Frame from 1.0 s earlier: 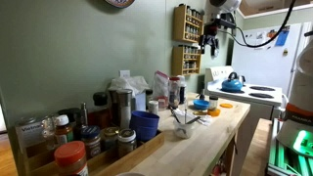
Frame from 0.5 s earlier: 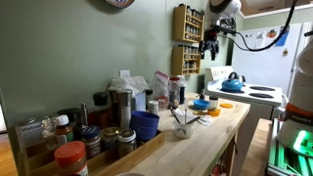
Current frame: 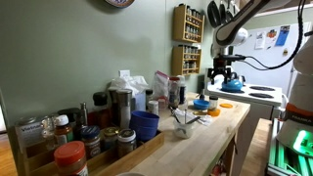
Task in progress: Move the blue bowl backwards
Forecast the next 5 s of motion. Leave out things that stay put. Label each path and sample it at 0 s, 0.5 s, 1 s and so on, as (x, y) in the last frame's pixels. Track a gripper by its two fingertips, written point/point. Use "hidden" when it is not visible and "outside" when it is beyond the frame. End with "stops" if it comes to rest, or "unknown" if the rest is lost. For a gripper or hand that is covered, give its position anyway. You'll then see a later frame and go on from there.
small light blue bowl: (201, 104) (201, 104) (201, 104) (201, 104) (201, 104) (201, 104) (201, 104) (201, 104) (199, 101) (196, 98) (194, 97)
gripper: (225, 83)/(213, 84) (223, 83)/(211, 84) (220, 96)/(208, 95) (216, 102)/(207, 101) (212, 103)/(205, 102) (210, 104)/(209, 103) (210, 103)/(209, 103) (210, 103)/(209, 102) (208, 101)/(207, 100) (203, 98)/(202, 97) (202, 97)/(201, 97)

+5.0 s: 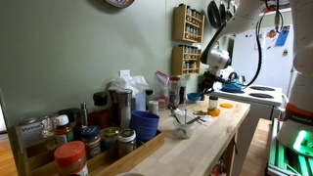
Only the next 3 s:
small light blue bowl: (194, 97) (193, 97) (190, 96) stops
gripper: (202, 97)/(201, 97) (200, 98)/(200, 97) (196, 96)/(196, 96) (194, 96)/(193, 96) (194, 97)/(191, 96) (197, 96)/(188, 92) (207, 92)/(195, 88)

